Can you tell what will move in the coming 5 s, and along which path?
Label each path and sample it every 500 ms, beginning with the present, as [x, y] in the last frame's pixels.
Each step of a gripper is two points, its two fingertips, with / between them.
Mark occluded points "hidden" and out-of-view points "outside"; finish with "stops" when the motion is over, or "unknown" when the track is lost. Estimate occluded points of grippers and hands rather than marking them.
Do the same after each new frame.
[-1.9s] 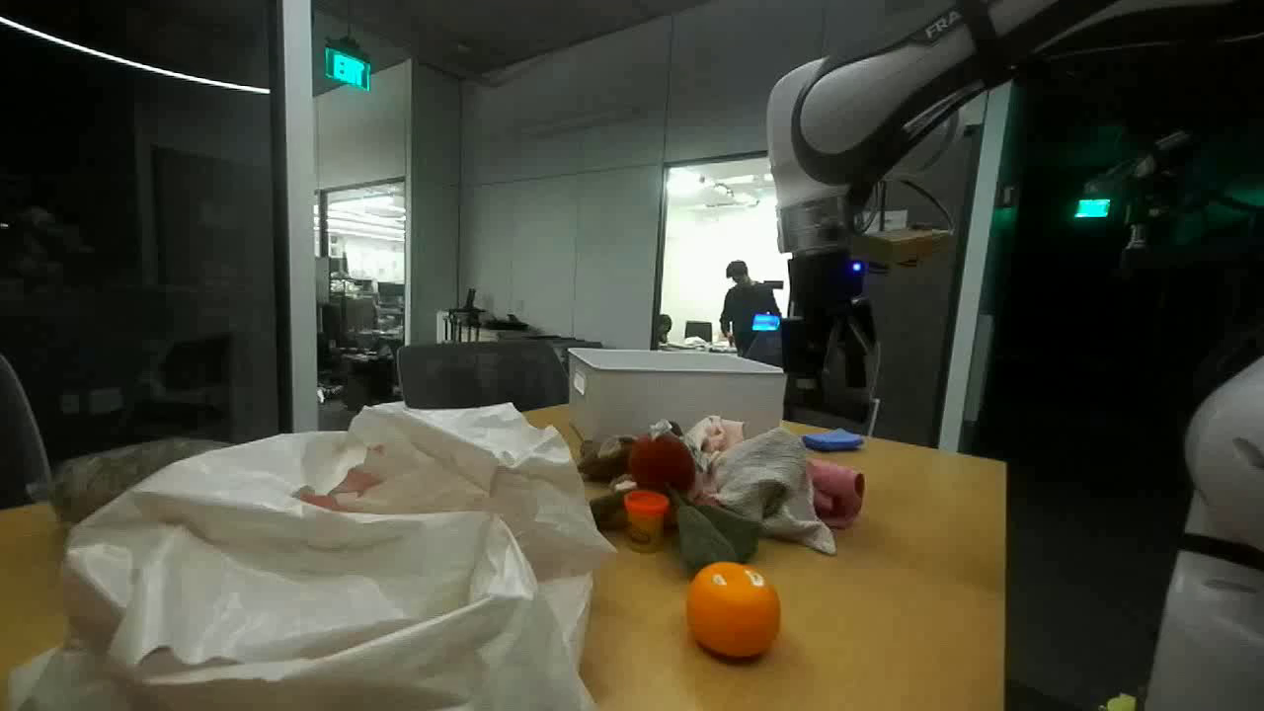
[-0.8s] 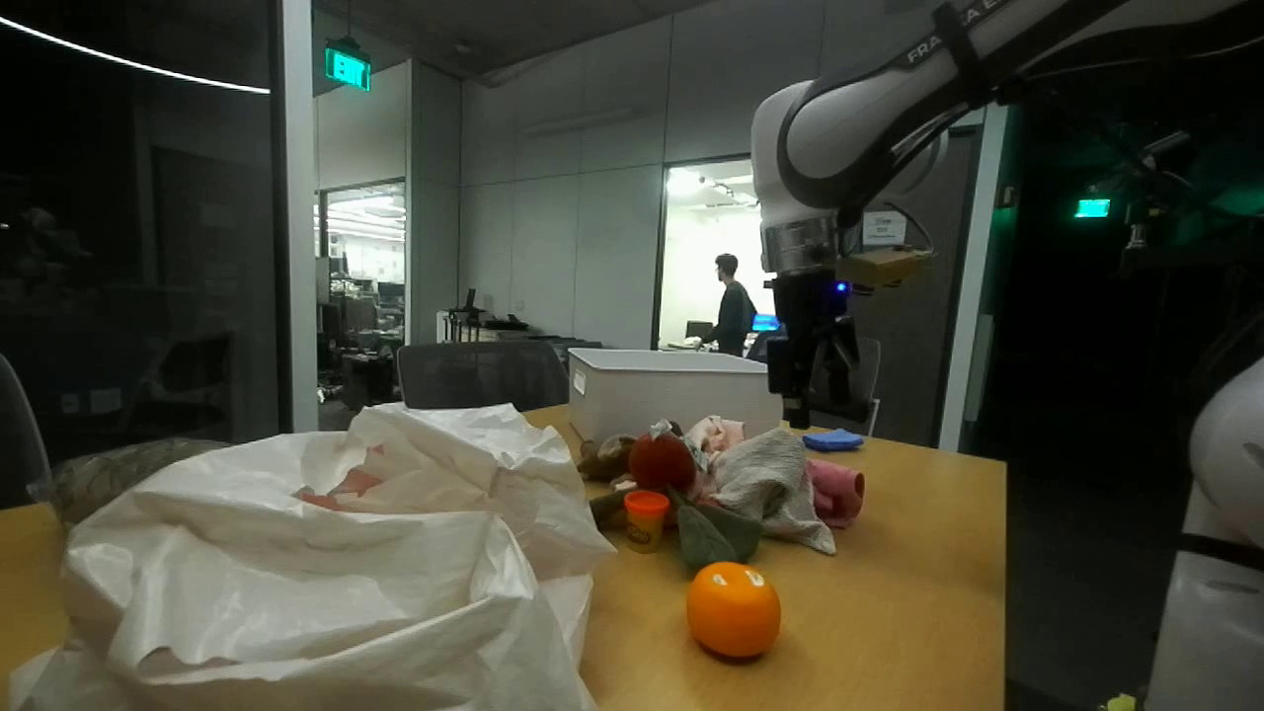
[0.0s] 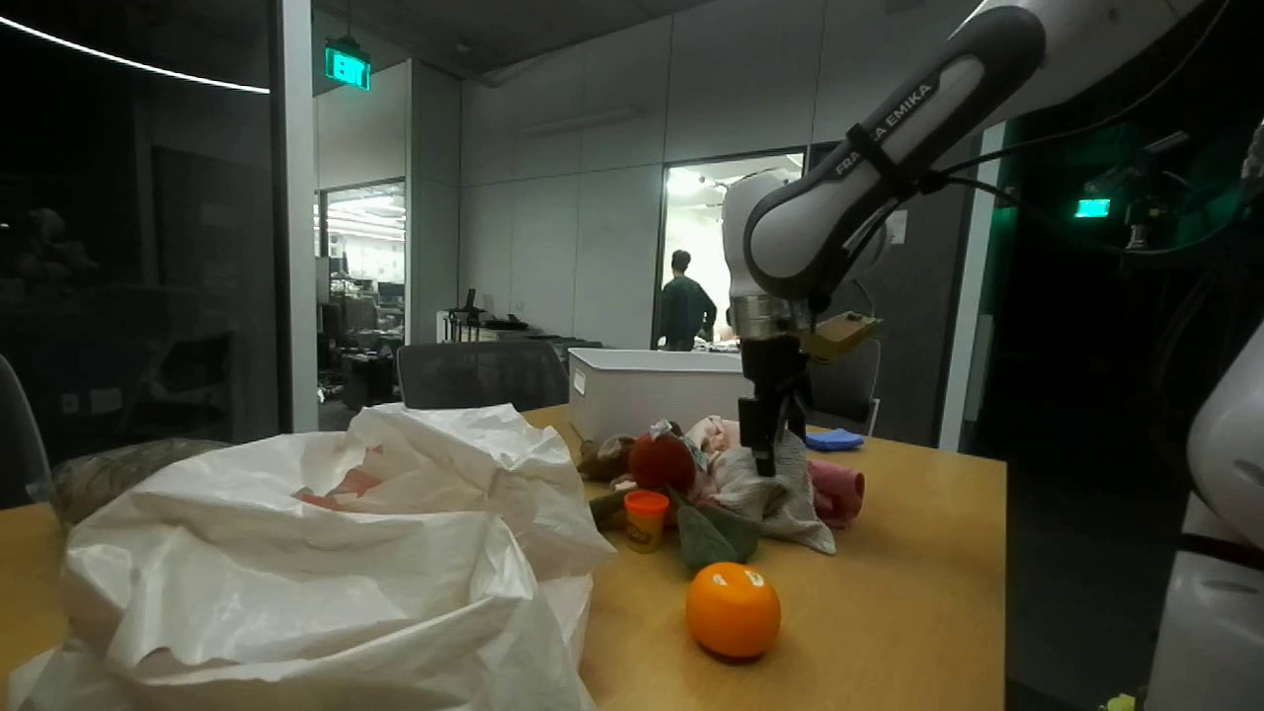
grey towel: [768, 492] [770, 489] [767, 474] [746, 417] [715, 325] [744, 360] [782, 415] [826, 483] [847, 527] stops
gripper: [797, 446]/[769, 473] [772, 458]/[757, 476] [757, 436]/[753, 439] [744, 364]/[740, 365] [727, 272]/[724, 273] [706, 244]/[704, 245] [766, 309]/[766, 310] [844, 429]/[845, 432] [838, 482]/[838, 485] [800, 427]/[792, 449] [778, 369]/[760, 404]

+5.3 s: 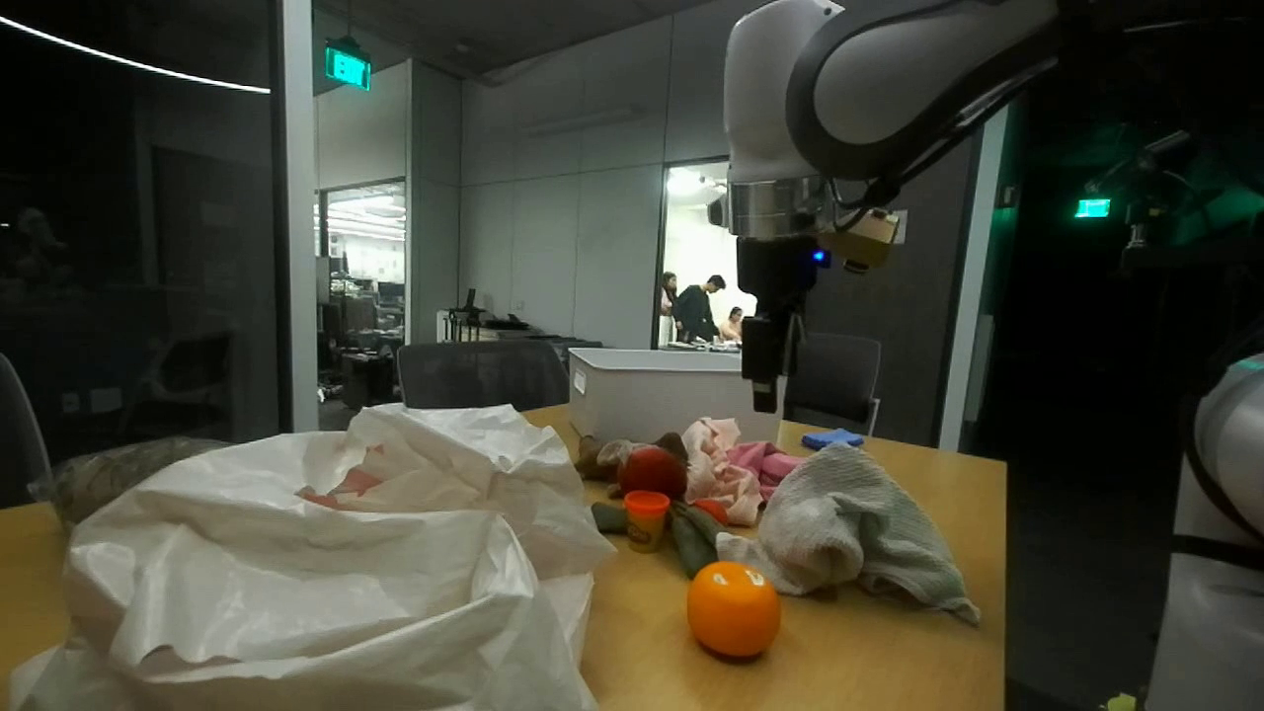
grey towel: [845, 533] [845, 533] [845, 537] [850, 552] [858, 553] [853, 540] [818, 500] [745, 436] [665, 381] [584, 382] [549, 459]
gripper: [785, 374]/[766, 409] [843, 437]/[817, 463] [860, 453]/[824, 472] [889, 506]/[855, 520] [879, 545]/[850, 560] [865, 551]/[853, 558] [831, 484]/[830, 484] [776, 395]/[776, 395] [688, 343]/[688, 343] [619, 341]/[619, 341] [568, 409]/[568, 409]

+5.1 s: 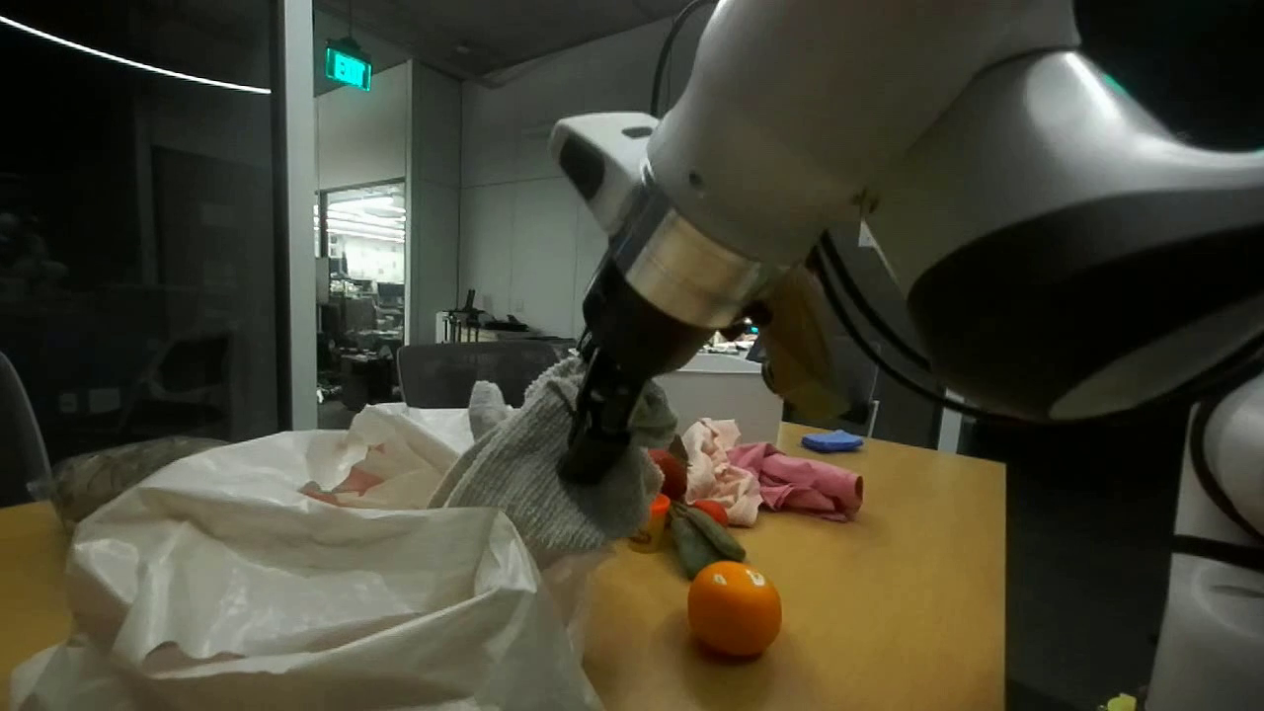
grey towel: [545, 470] [531, 476] [490, 476] [443, 491] [414, 509] [435, 528] [456, 547] [473, 553] [489, 551] [504, 548] [510, 547]
gripper: [567, 418]/[567, 418] [557, 425]/[557, 425] [519, 411]/[519, 411] [486, 446]/[486, 446] [430, 477]/[430, 477] [444, 502]/[442, 508] [479, 508]/[461, 585] [505, 404]/[473, 525] [654, 356]/[645, 419] [752, 359]/[740, 396] [794, 405]/[781, 439]

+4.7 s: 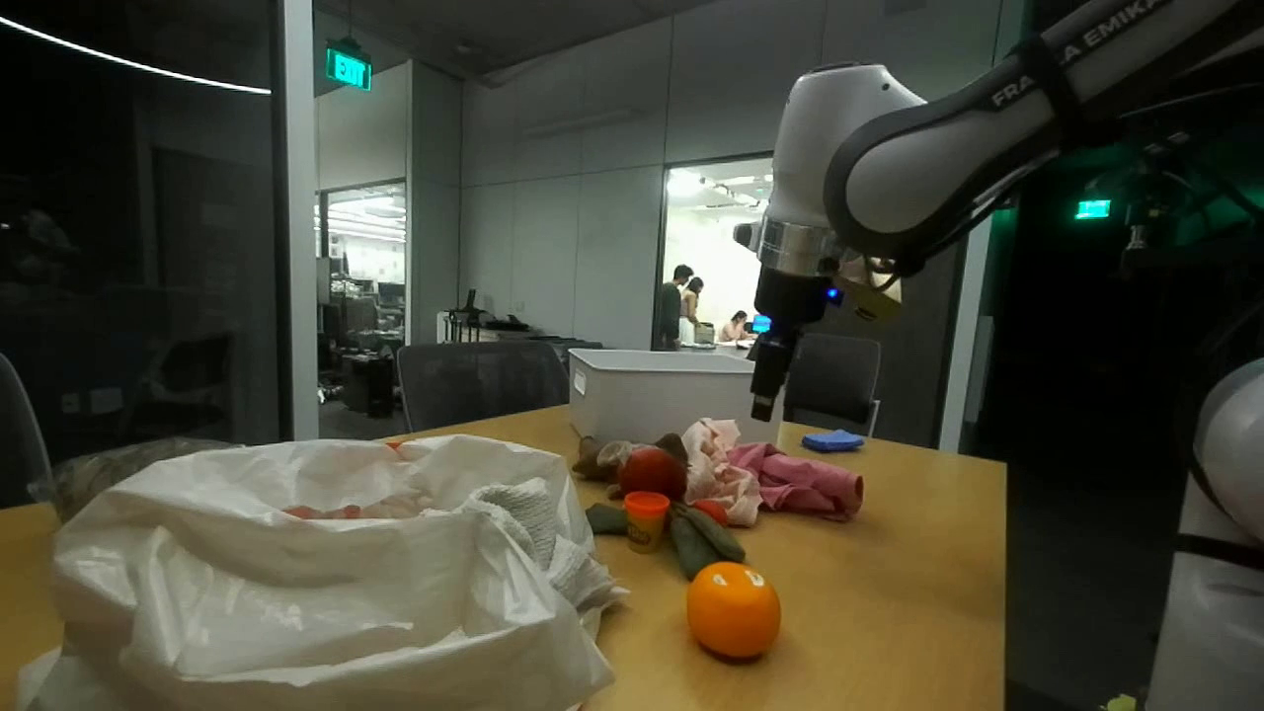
dark pink cloth: [800, 482] [800, 482] [800, 484] [798, 484] [790, 472] [763, 422] [715, 360] [685, 350] [708, 408] [694, 470] [648, 508]
gripper: [774, 382]/[761, 416] [802, 422]/[787, 455] [800, 456]/[786, 483] [788, 491]/[778, 507] [779, 477]/[777, 481] [766, 426]/[765, 431] [724, 362]/[722, 366] [696, 354]/[696, 359] [721, 405]/[728, 411] [723, 458]/[735, 467] [664, 500]/[675, 511]

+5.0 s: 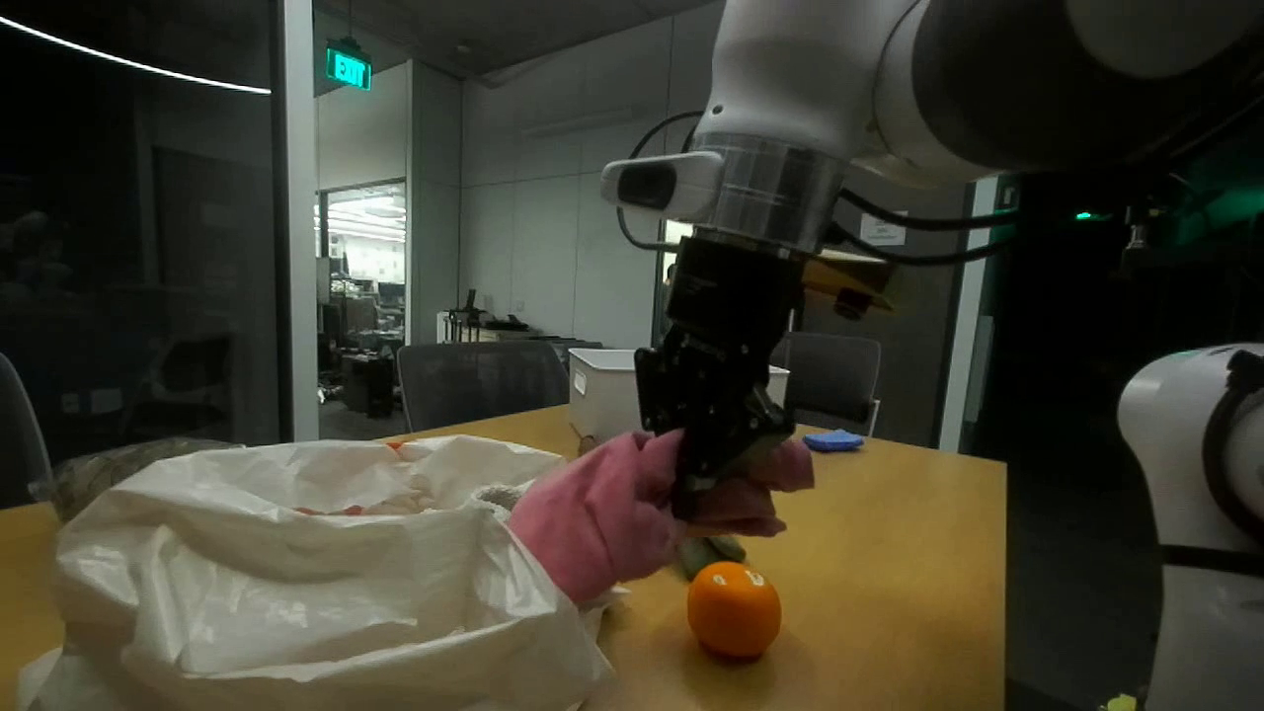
grey towel: [510, 547] [510, 550] [508, 551] [508, 551] [503, 550] [495, 548] [487, 546] stops
dark pink cloth: [648, 508] [589, 513] [542, 509] [496, 524] [476, 542] [479, 548] [483, 555] [484, 559] stops
gripper: [664, 500]/[675, 511] [597, 534]/[607, 548] [551, 499]/[558, 512] [505, 551]/[510, 567] [444, 537]/[448, 553] [448, 580]/[450, 595] [445, 560]/[447, 609] [515, 458]/[514, 529] [626, 369]/[614, 412] [710, 374]/[690, 402] [745, 433]/[727, 463]

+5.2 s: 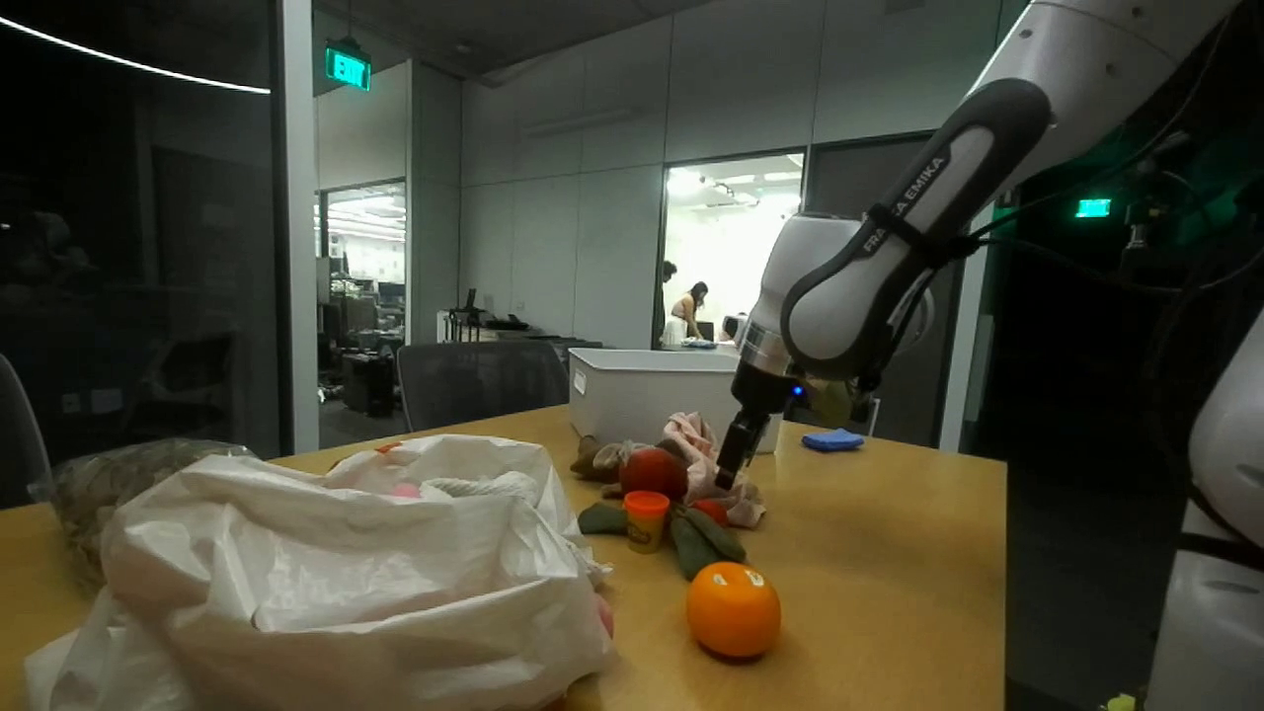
pale pink cloth: [709, 472] [706, 472] [696, 465] [686, 455] [686, 439] [720, 417] [778, 420] [849, 422] [831, 434] [796, 452] [780, 474]
gripper: [741, 454]/[724, 485] [718, 473]/[698, 502] [708, 486]/[693, 506] [701, 478]/[698, 482] [710, 429]/[707, 432] [733, 380]/[731, 384] [804, 374]/[803, 378] [886, 375]/[887, 378] [868, 371]/[869, 375] [814, 406]/[816, 411] [787, 451]/[790, 456]

